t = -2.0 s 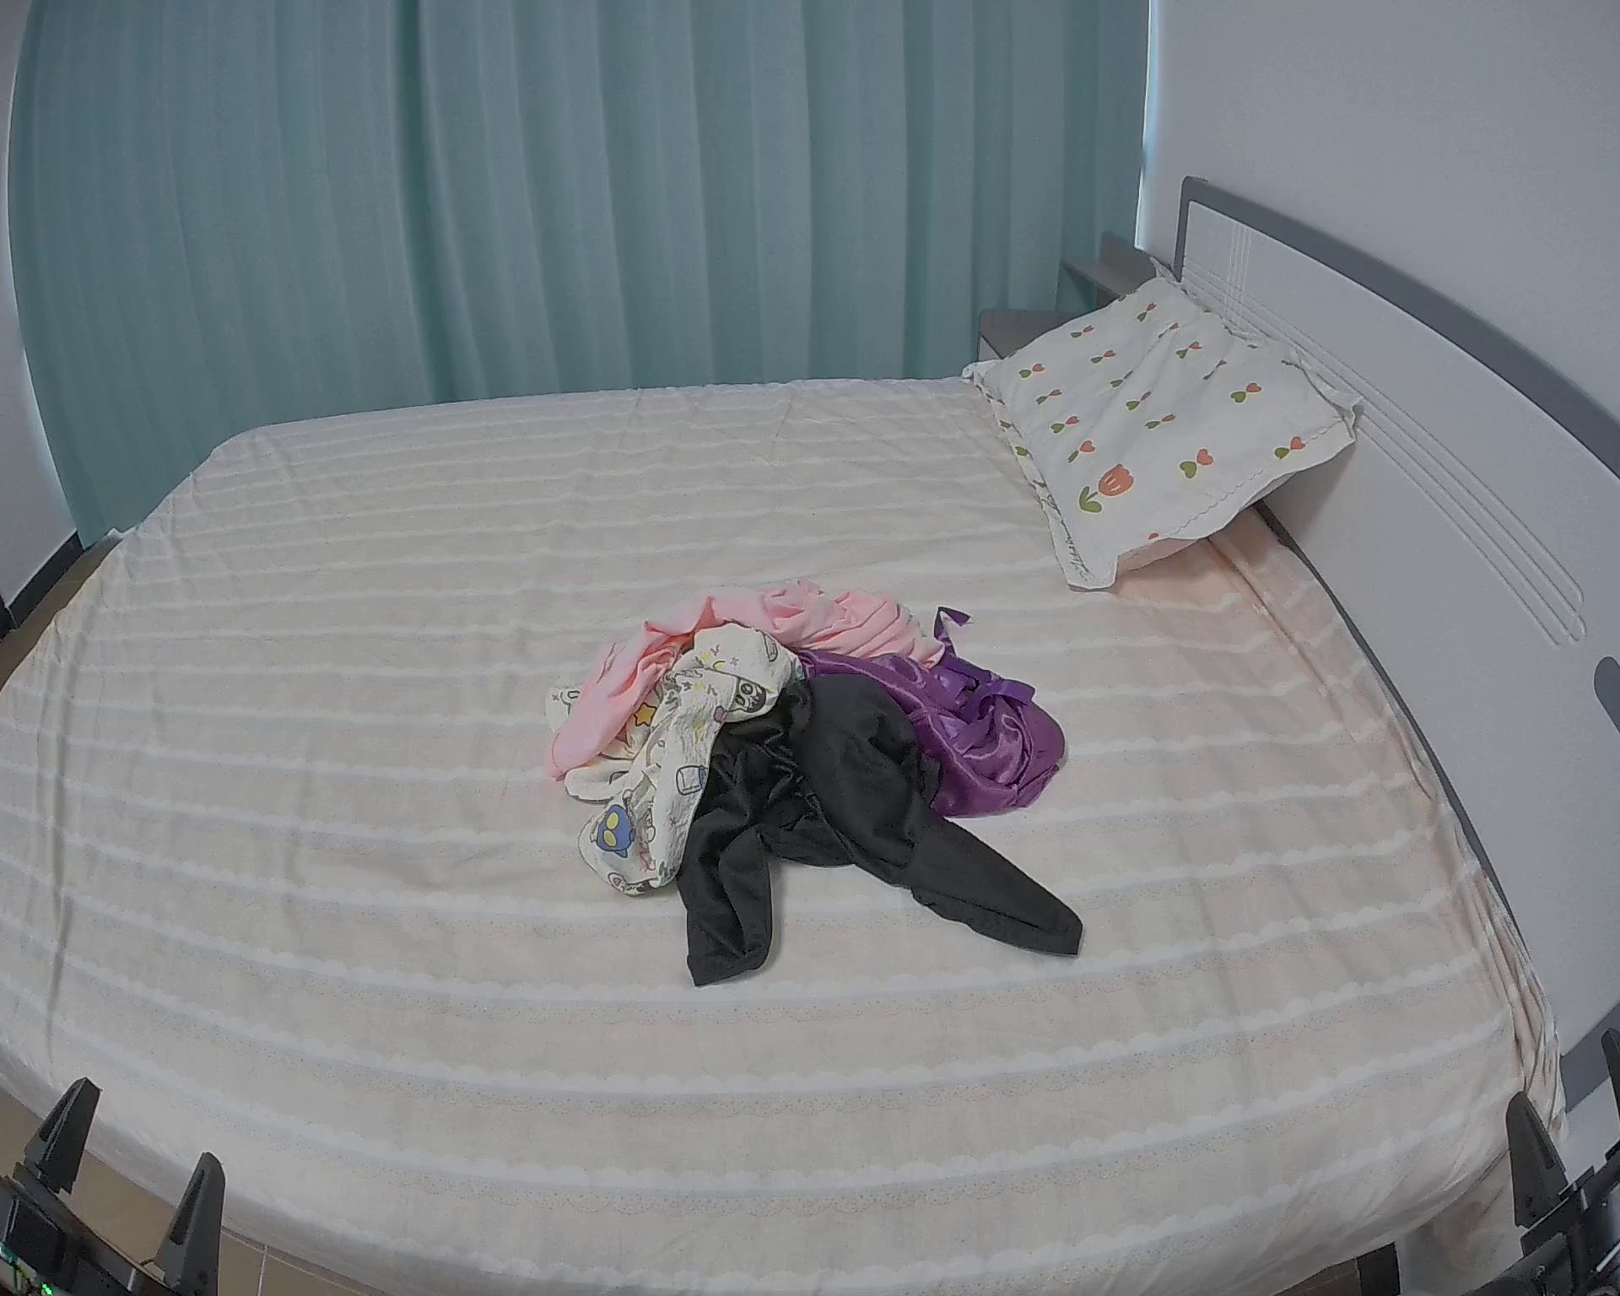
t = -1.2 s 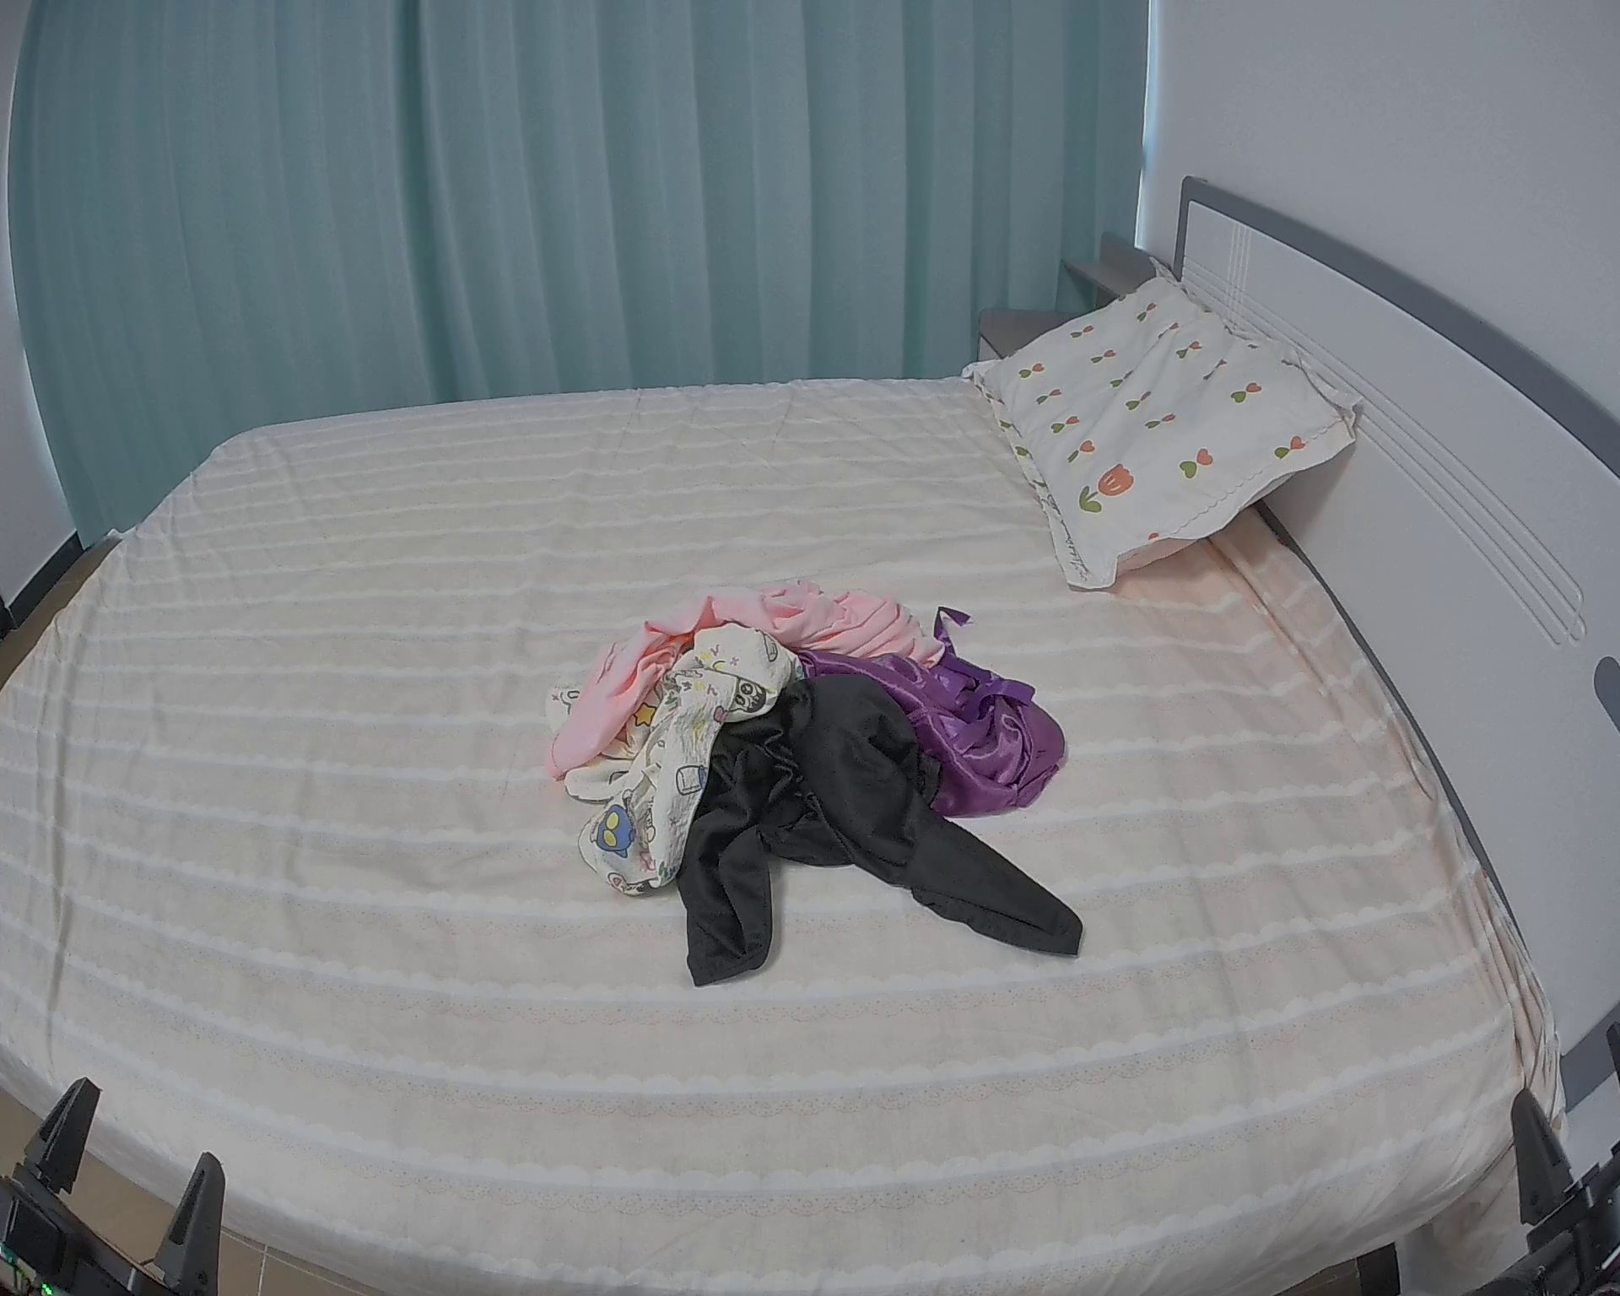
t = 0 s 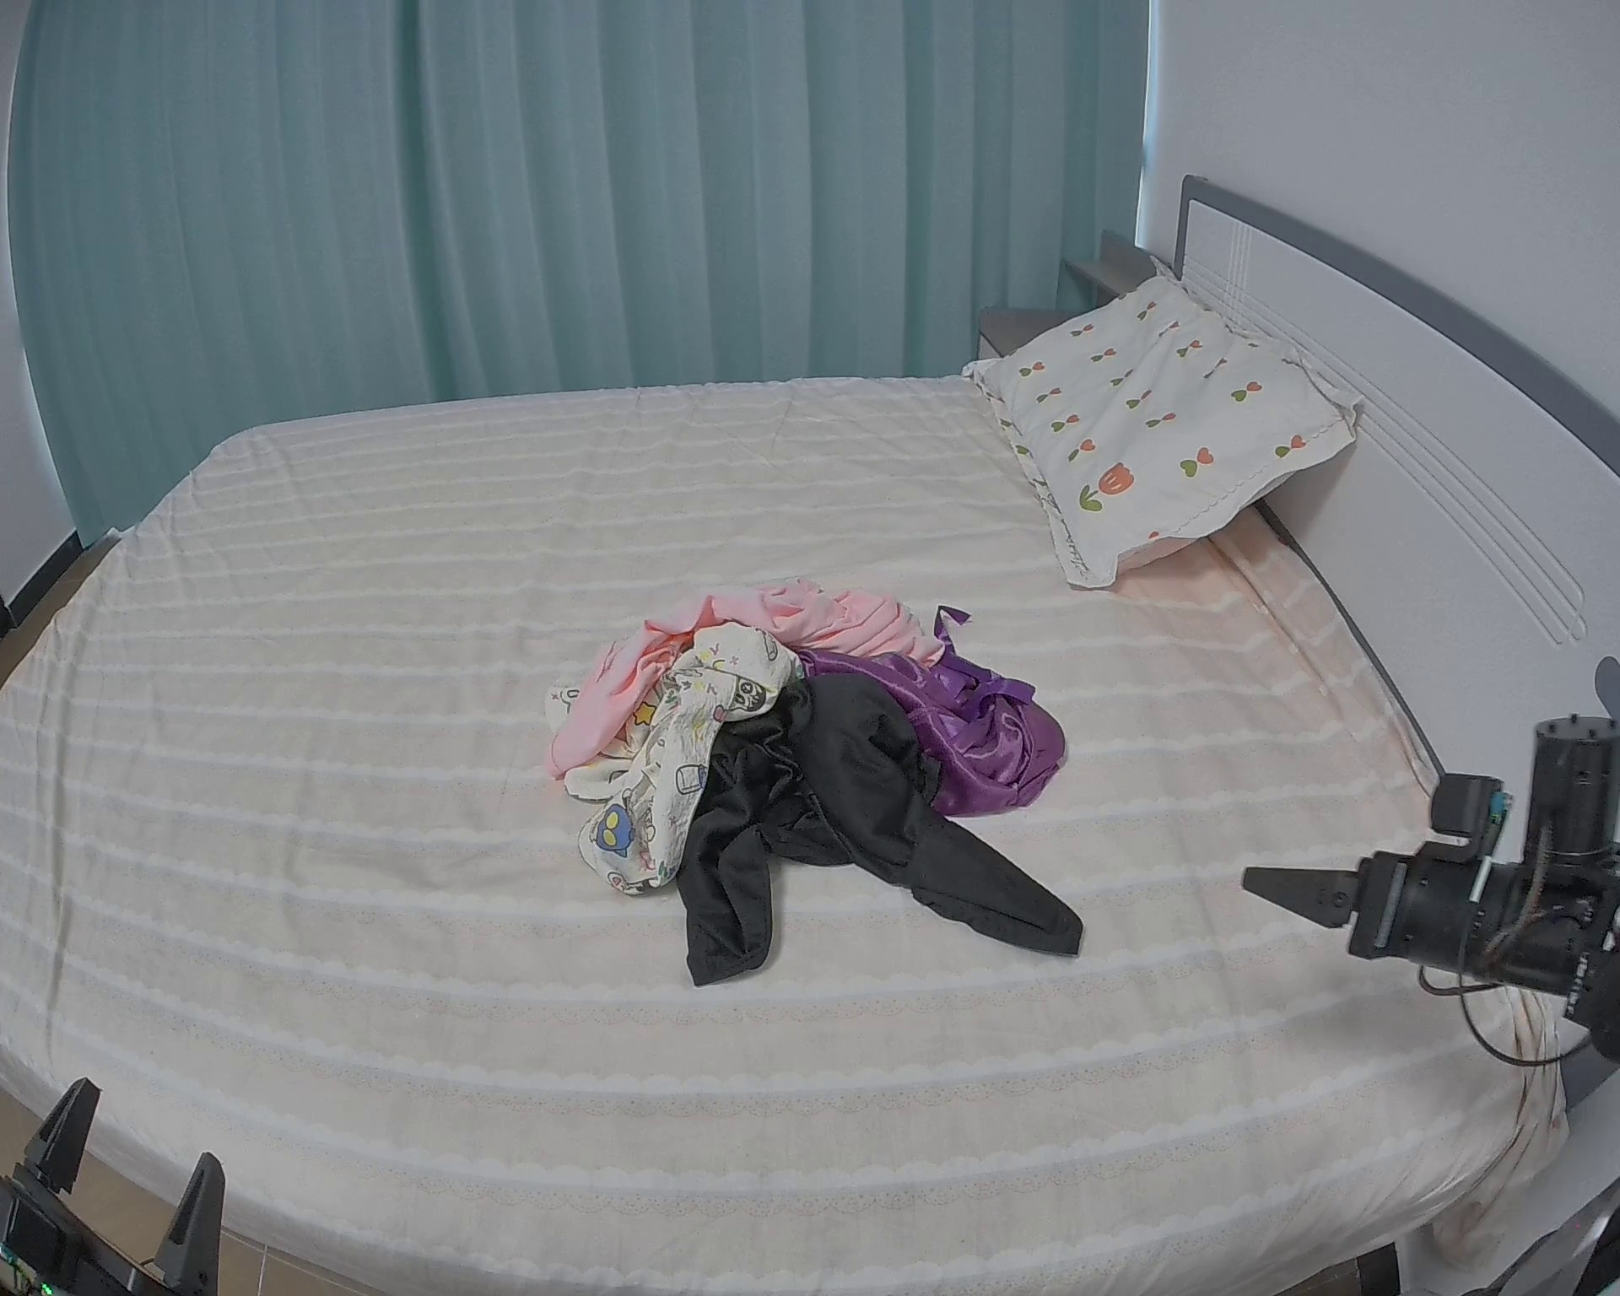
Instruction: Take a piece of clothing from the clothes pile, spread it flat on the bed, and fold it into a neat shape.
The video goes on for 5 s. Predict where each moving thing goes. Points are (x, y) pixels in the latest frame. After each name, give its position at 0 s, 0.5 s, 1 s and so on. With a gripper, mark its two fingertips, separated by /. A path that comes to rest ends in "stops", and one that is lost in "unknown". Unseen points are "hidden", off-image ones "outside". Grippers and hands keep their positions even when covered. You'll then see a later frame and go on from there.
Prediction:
black T-shirt: (843, 810) (843, 810) (843, 810) (843, 810) (856, 824) (877, 848) (889, 864) (892, 869) stops
robot's left gripper: (91, 1084)/(208, 1155) (91, 1084)/(208, 1155) (91, 1084)/(208, 1155) (91, 1084)/(208, 1155) (90, 1083)/(208, 1155) (83, 1069)/(205, 1156) (127, 967)/(242, 1077) (350, 897)/(472, 954) (567, 920)/(695, 925) (704, 938)/(821, 931) (684, 936)/(804, 929)
robot's right gripper: (1253, 872)/(1330, 877) (1065, 836)/(1152, 864) (980, 887)/(1070, 909) (995, 891)/(1023, 897) (1021, 893)/(1025, 895) (1056, 889)/(1059, 893) (1071, 913)/(1074, 916) (1077, 926)/(1080, 930) (1079, 939)/(1082, 942) (1076, 950)/(1079, 953) (1073, 955)/(1076, 958)

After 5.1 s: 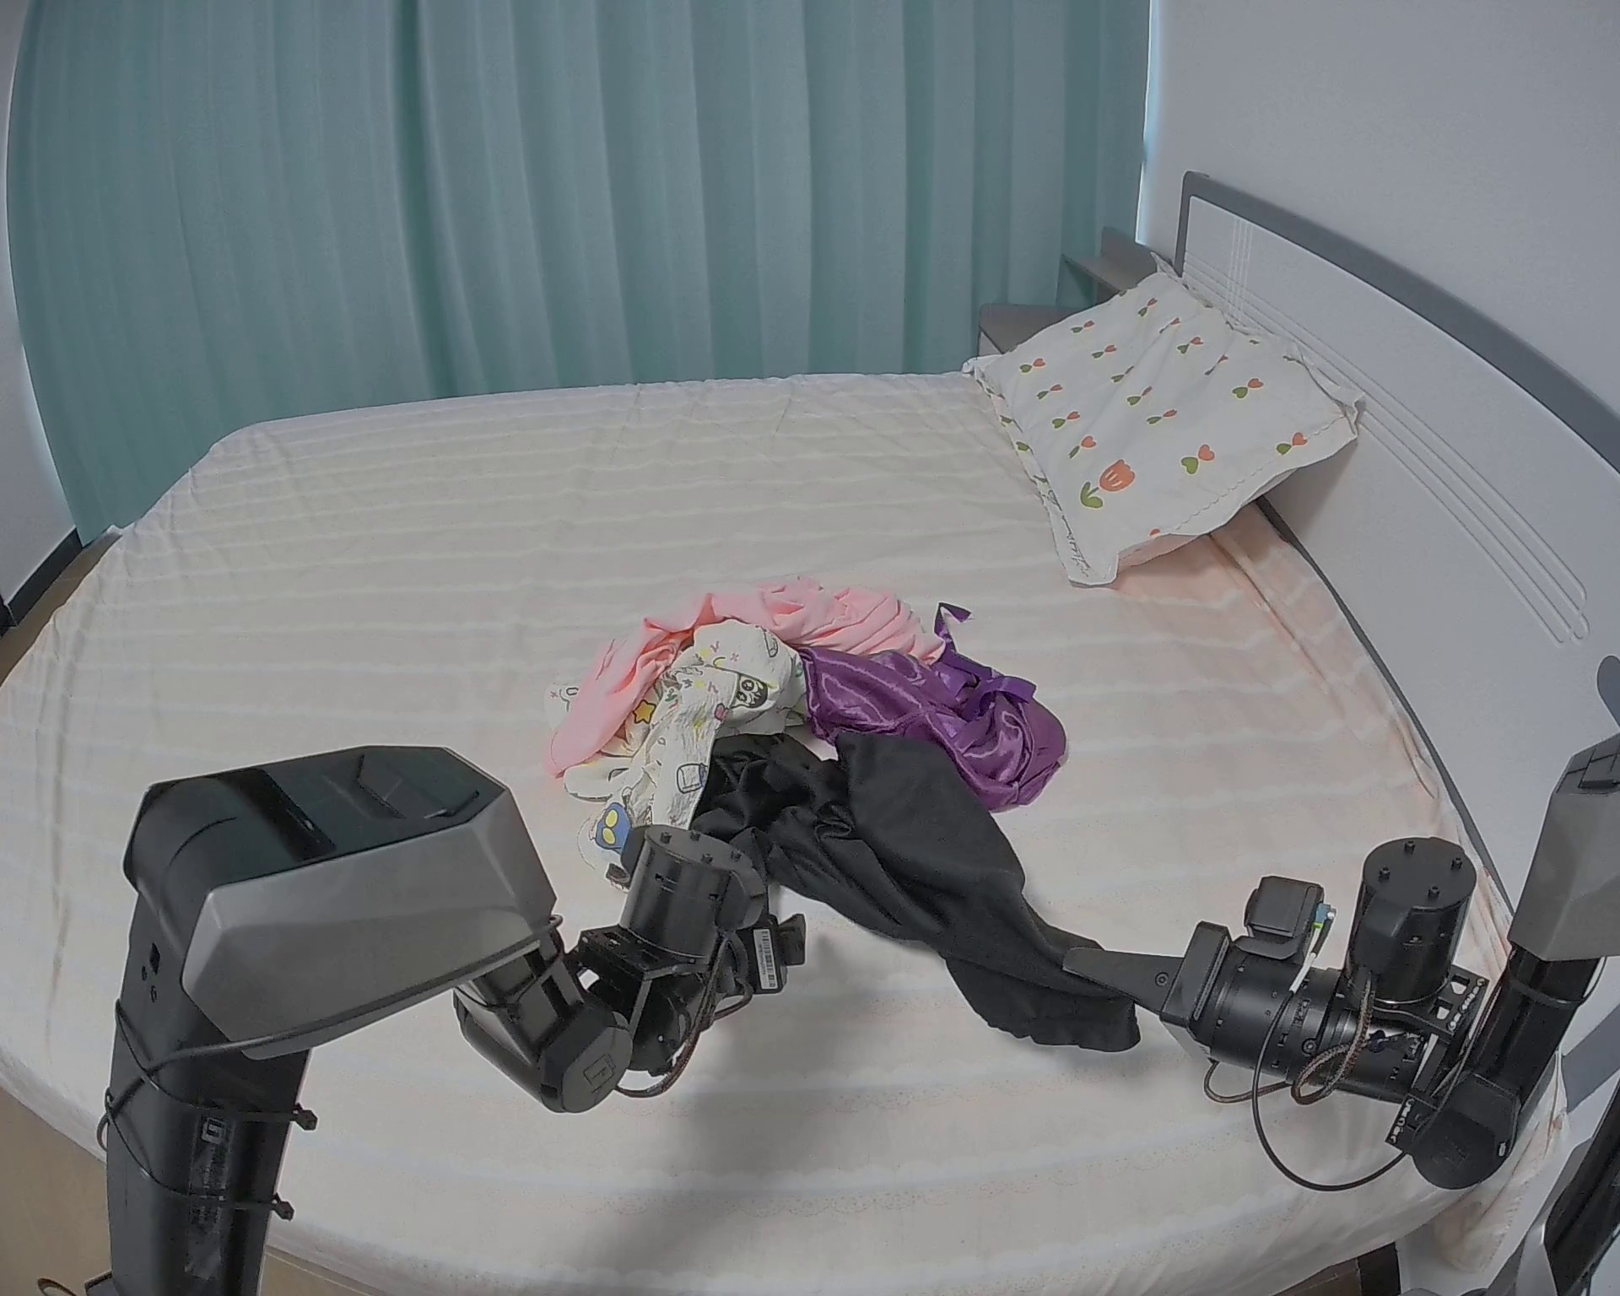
black T-shirt: (896, 878) (896, 878) (896, 872) (894, 873) (883, 886) (877, 934) (878, 961) (878, 935) (882, 926) (901, 922) (920, 921)
robot's left gripper: (671, 928)/(791, 920) (677, 930)/(778, 920) (725, 903)/(733, 901) (645, 647)/(653, 641) (483, 666)/(488, 659) (600, 797)/(606, 791) (639, 855)/(646, 849) (644, 872)/(651, 866) (644, 875)/(651, 869) (641, 868)/(648, 862) (636, 857)/(642, 851)
robot's right gripper: (1073, 956)/(1076, 958) (1071, 956)/(1074, 959) (1072, 940)/(1075, 943) (1238, 656)/(1237, 661) (1265, 636)/(1264, 641) (1103, 820)/(1104, 824) (1071, 856)/(1072, 860) stops

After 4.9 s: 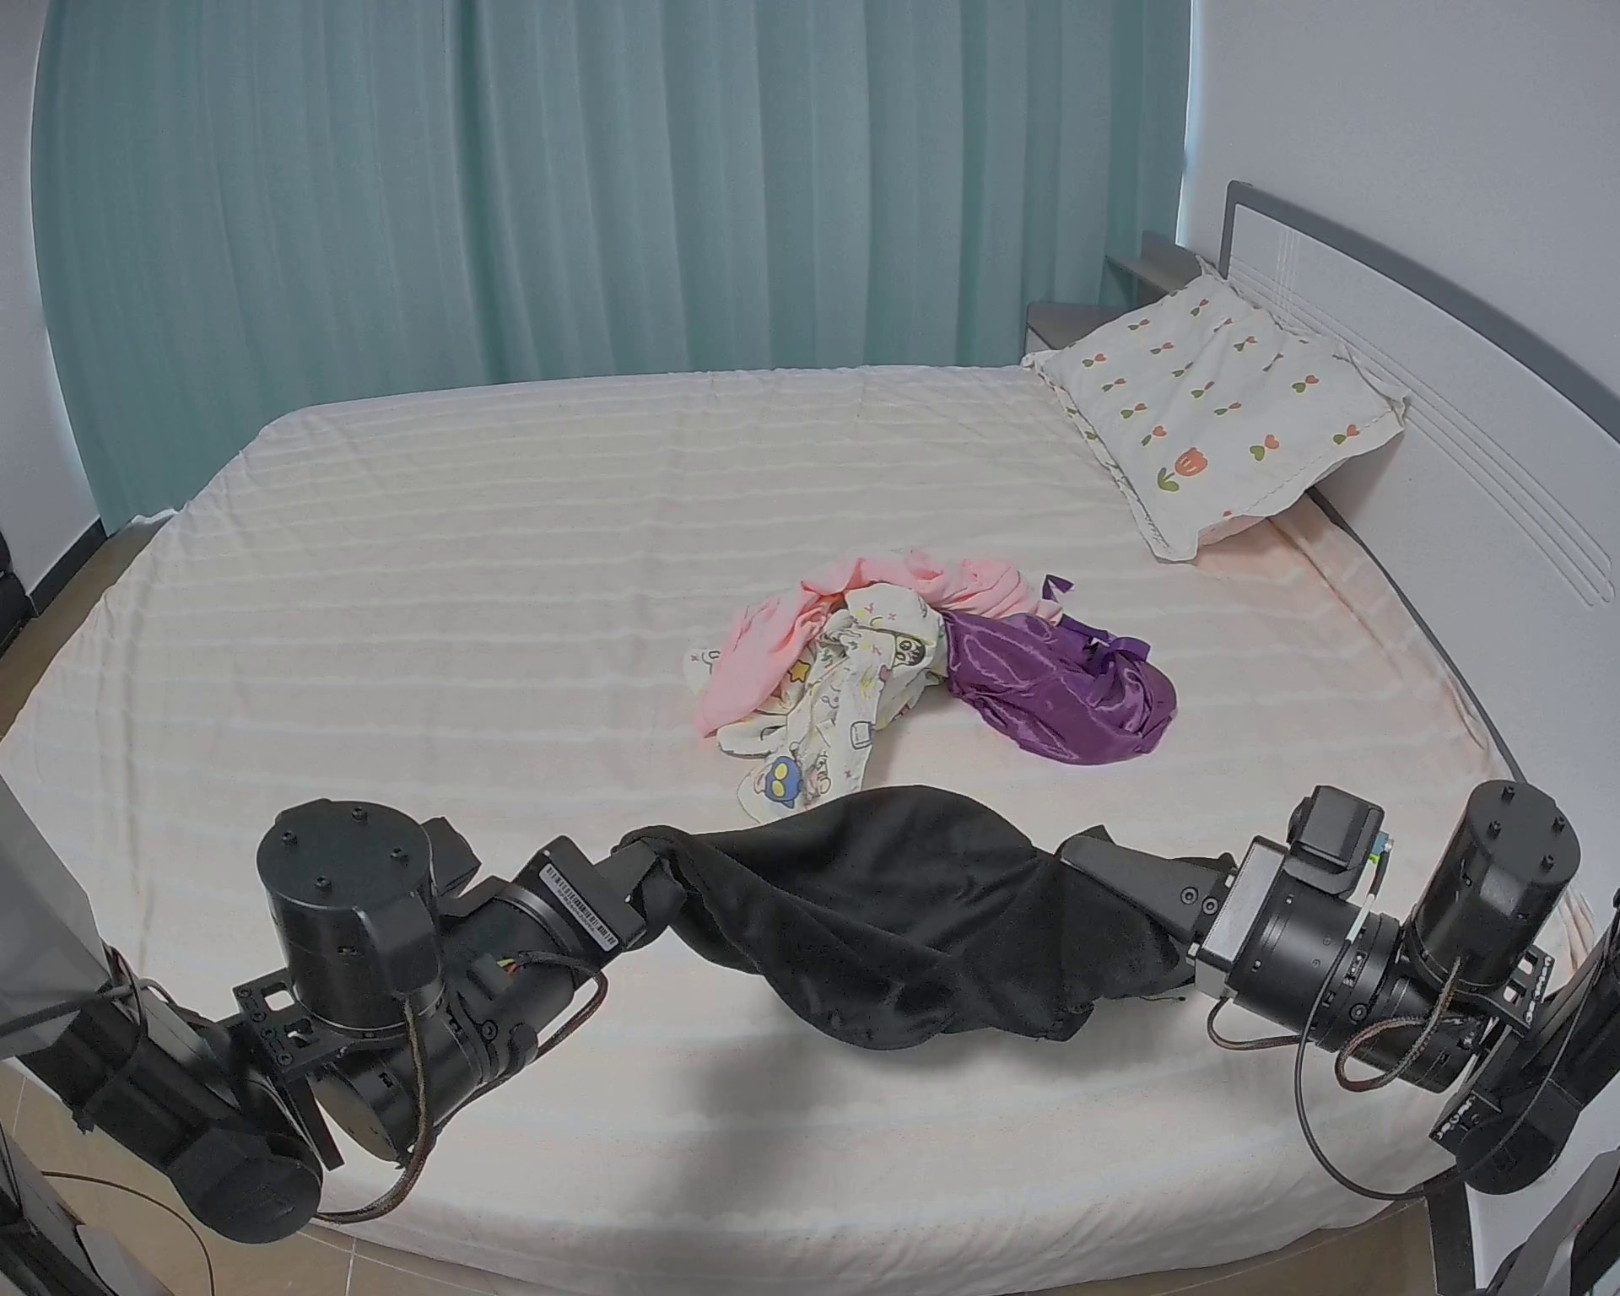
black T-shirt: (916, 919) (934, 932) (937, 937) (937, 941) (940, 943) (950, 940) (964, 934) (979, 926) (964, 894) (941, 858) (929, 886)
robot's left gripper: (637, 859)/(643, 853) (633, 849)/(639, 843) (630, 849)/(637, 842) (628, 848)/(634, 841) (636, 855)/(643, 849) (681, 892)/(688, 887) (672, 869)/(680, 864) (531, 660)/(535, 650) (432, 508)/(436, 495) (508, 606)/(514, 597) (530, 649)/(535, 641)
robot's right gripper: (1075, 846)/(1076, 849) (1075, 846)/(1077, 850) (1081, 840)/(1083, 843) (1079, 843)/(1080, 847) (1081, 845)/(1083, 848) (1084, 878)/(1085, 880) (1249, 895)/(1242, 894) outside (1477, 180)/(1472, 189) (1280, 338)/(1280, 345) (1207, 416)/(1209, 421)

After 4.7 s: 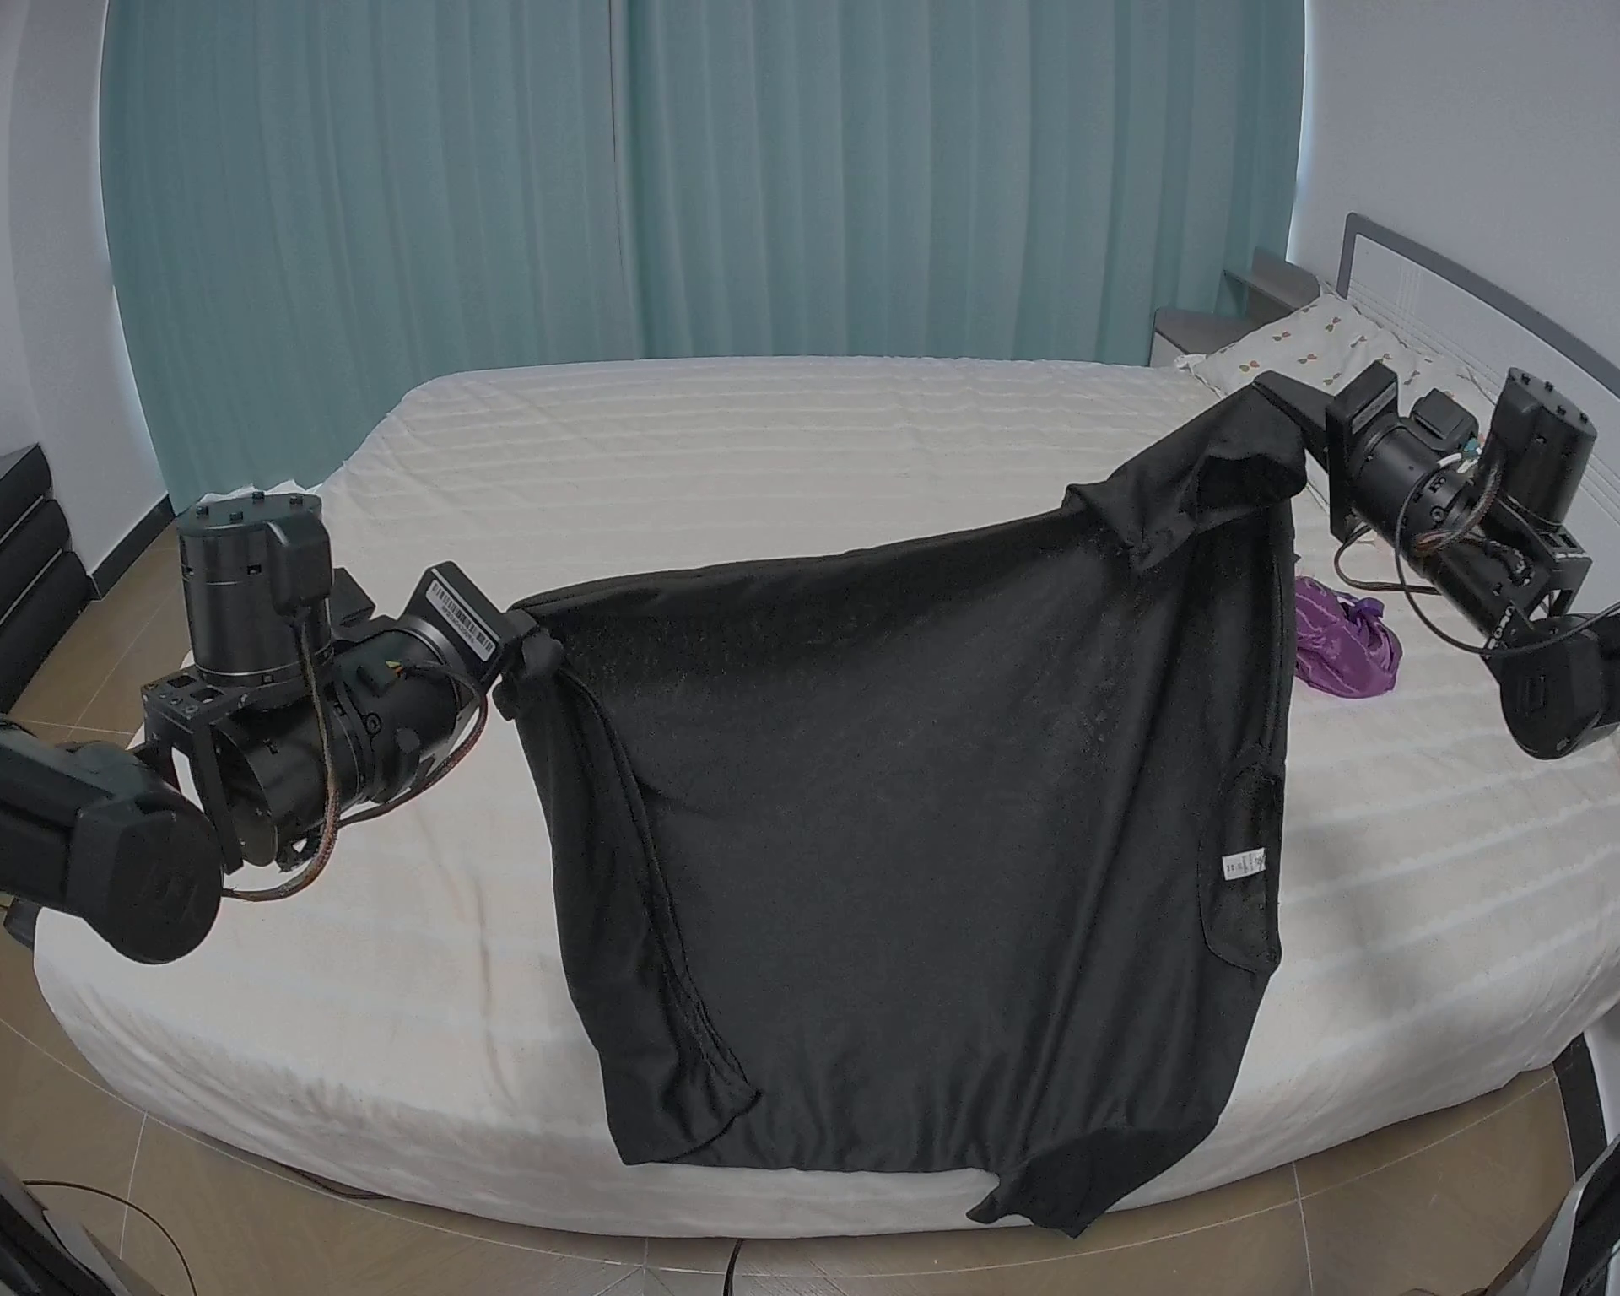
black T-shirt: (931, 843) (927, 914) (918, 985) (906, 1040) (906, 1034) (906, 1002) (906, 974) (904, 959) (902, 945) (890, 942) (874, 944)
robot's left gripper: (518, 634)/(523, 626) (539, 664)/(544, 657) (575, 738)/(583, 729) (530, 801)/(599, 714) (497, 876)/(566, 787) (523, 1006)/(594, 919) (552, 1022)/(625, 937) (592, 1006)/(703, 957) (597, 1060)/(720, 1047) (430, 1047)/(553, 1046) (291, 1075)/(412, 1090)
robot's right gripper: (1262, 381)/(1263, 388) (1190, 422)/(1192, 428) (1138, 529)/(1148, 542) (1134, 586)/(1195, 655) (1149, 721)/(1214, 785) (1182, 833)/(1237, 904) (1169, 866)/(1228, 934) (1158, 877)/(1223, 938) (1154, 894)/(1222, 951) stops

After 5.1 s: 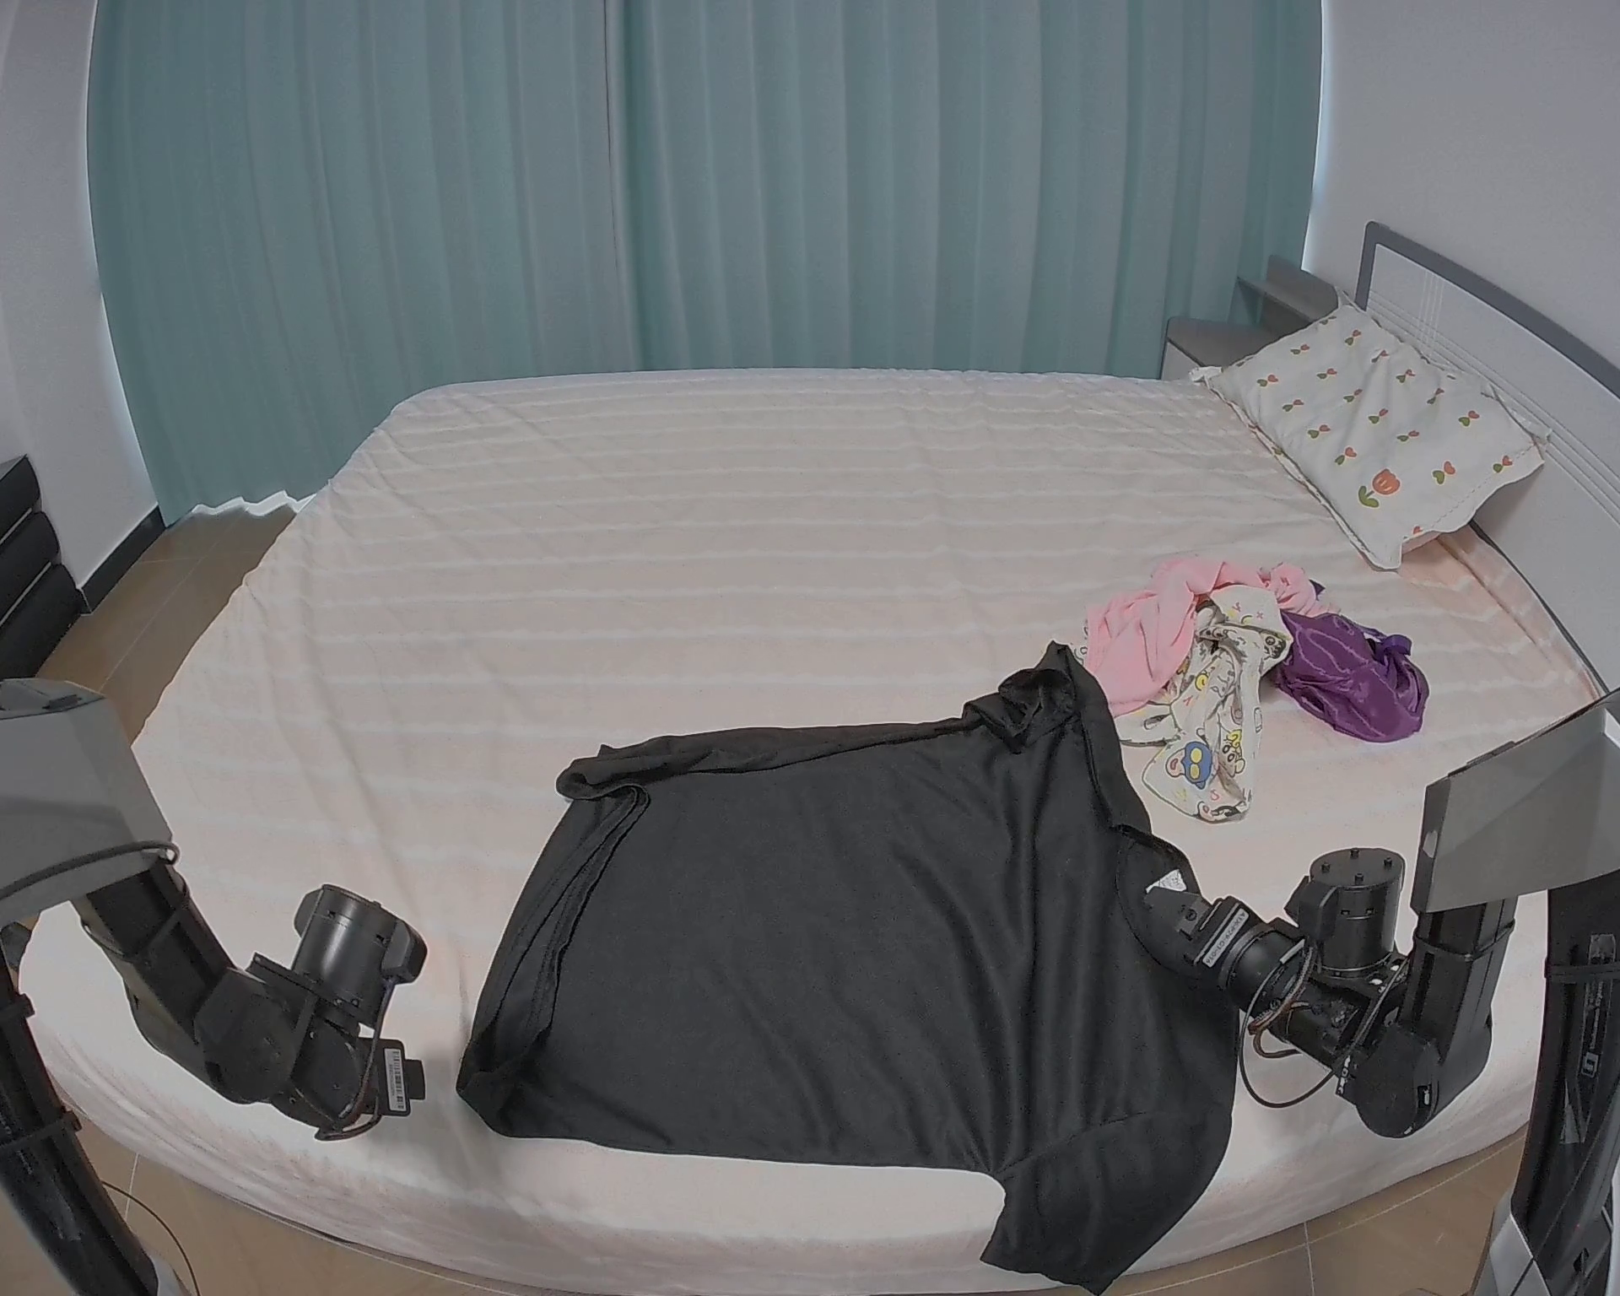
black T-shirt: (871, 944) (871, 944) (871, 944) (863, 944) (861, 944) (862, 964) (864, 990) (854, 1004) (831, 1007) (823, 1027) (823, 1045)
robot's left gripper: (280, 1064)/(400, 1078) (385, 1033)/(502, 1020) (449, 1032)/(561, 1010) (328, 1030)/(437, 1022) (292, 1036)/(402, 1031) (327, 977)/(436, 950) (370, 980)/(476, 943) (421, 985)/(524, 937) (440, 983)/(541, 928) (447, 971)/(542, 909) (466, 922)/(558, 857)

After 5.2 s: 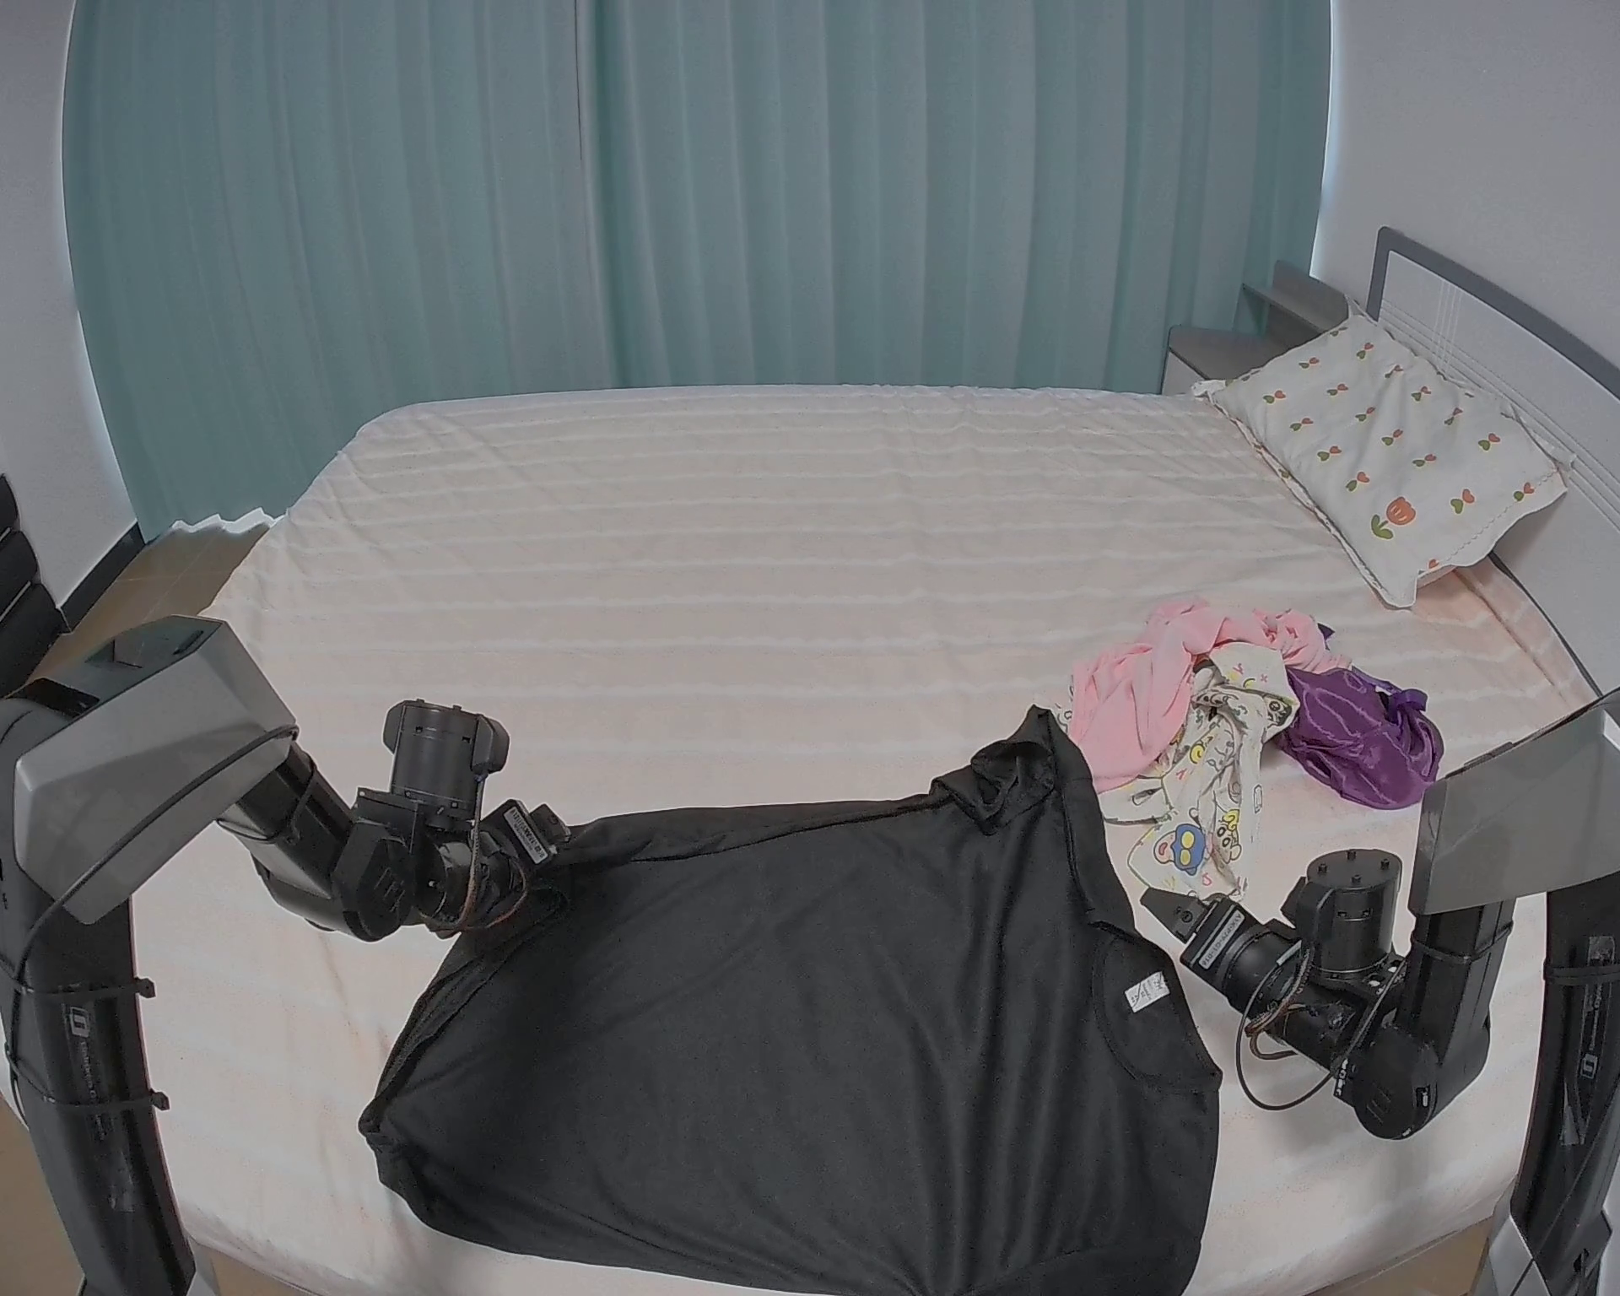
black T-shirt: (823, 1045) (823, 1045) (814, 1035) (813, 1033) (813, 1033) (811, 1032) (809, 1031) (808, 1023) (809, 1007) (825, 988) (849, 967)
robot's left gripper: (472, 898)/(560, 834) (503, 844)/(529, 826) (488, 772)/(494, 768) (438, 783)/(510, 733) (437, 844)/(516, 790) (412, 873)/(506, 849) (326, 856)/(414, 830) (320, 876)/(403, 837) (350, 992)/(427, 928) (369, 1051)/(446, 989) (411, 1087)/(492, 1026)

